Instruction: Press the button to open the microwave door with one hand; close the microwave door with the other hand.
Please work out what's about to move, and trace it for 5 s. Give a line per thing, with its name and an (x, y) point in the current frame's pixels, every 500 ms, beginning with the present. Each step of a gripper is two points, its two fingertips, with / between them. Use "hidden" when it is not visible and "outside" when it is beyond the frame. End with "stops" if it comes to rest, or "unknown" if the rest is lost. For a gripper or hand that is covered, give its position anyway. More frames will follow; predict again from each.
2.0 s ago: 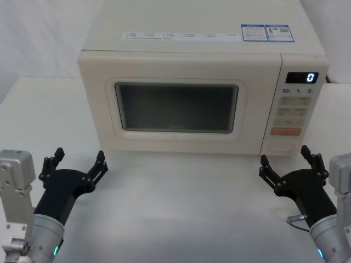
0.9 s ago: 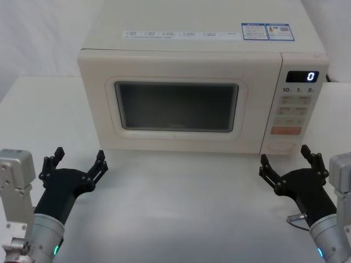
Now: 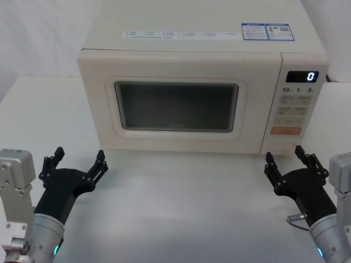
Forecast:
right gripper: (269, 153)/(298, 147) (279, 152)/(290, 150) (283, 153)/(287, 152) (283, 153)/(287, 152) (286, 154)/(290, 153) (290, 156)/(294, 155) (284, 157)/(288, 156) (276, 159)/(280, 158) (268, 159)/(272, 158) (273, 154)/(276, 153) (277, 149)/(281, 148)

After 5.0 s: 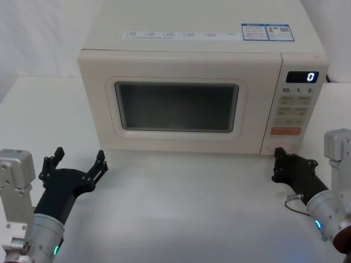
cream microwave door: (180, 102) (180, 102) (180, 102) (180, 102) (180, 102) (179, 102) (156, 145) (123, 157) (110, 159) stops
right gripper: (277, 149)/(281, 148) (283, 147)/(287, 147) (282, 146)/(286, 145) (281, 145)/(284, 145) (279, 145)/(283, 144) (276, 142)/(280, 142) (274, 142)/(279, 141) (279, 142)/(283, 142) (282, 146)/(286, 145) (283, 144)/(288, 143) (299, 133)/(304, 132)

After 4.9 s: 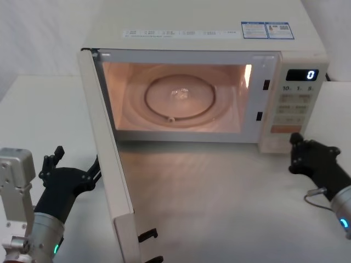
left gripper: (61, 148)/(101, 151) (61, 149)/(101, 152) (61, 150)/(101, 152) (61, 150)/(101, 152) (61, 150)/(101, 152) (61, 149)/(101, 152) (61, 148)/(101, 151) (61, 147)/(101, 150) (64, 147)/(98, 150) (72, 150)/(89, 151) (77, 152)/(82, 153)
right gripper: (293, 135)/(297, 134) (325, 127)/(330, 126) (343, 120)/(347, 119) (343, 118)/(350, 117) (336, 119)/(350, 115) (328, 120)/(350, 114) stops

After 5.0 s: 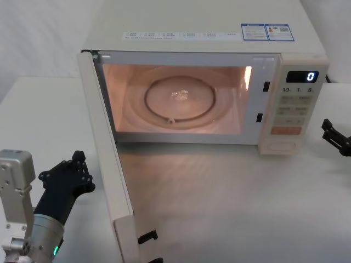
cream microwave door: (110, 159) (110, 159) (110, 159) (110, 159) (110, 159) (127, 155) (156, 149) (172, 135) (177, 125) (180, 116) (181, 110)
left gripper: (77, 152)/(82, 153) (77, 152)/(81, 152) (58, 150)/(63, 151) (40, 150)/(46, 153) (54, 152)/(60, 158) (98, 147)/(104, 153) (154, 136)/(159, 141) (197, 122)/(202, 126) (222, 109)/(226, 113) (242, 96)/(246, 100) (248, 90)/(252, 93)

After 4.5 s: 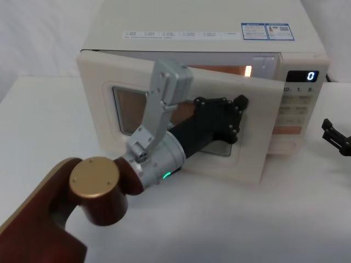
cream microwave door: (180, 116) (181, 110) (181, 105) (181, 100) stops
left gripper: (242, 96)/(246, 100) (248, 90)/(252, 93) (253, 83)/(257, 86) (258, 78)/(261, 82) (260, 84)/(263, 87) (251, 92)/(255, 95) (193, 102)/(197, 104) (108, 105)/(112, 106) (45, 125)/(49, 125) (54, 135)/(58, 135) (61, 144)/(65, 144)

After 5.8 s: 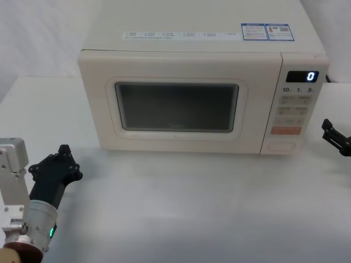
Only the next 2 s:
left gripper: (63, 146)/(67, 146) (56, 145)/(74, 145) (50, 145)/(81, 144) (47, 144)/(84, 144) (46, 144)/(85, 144)

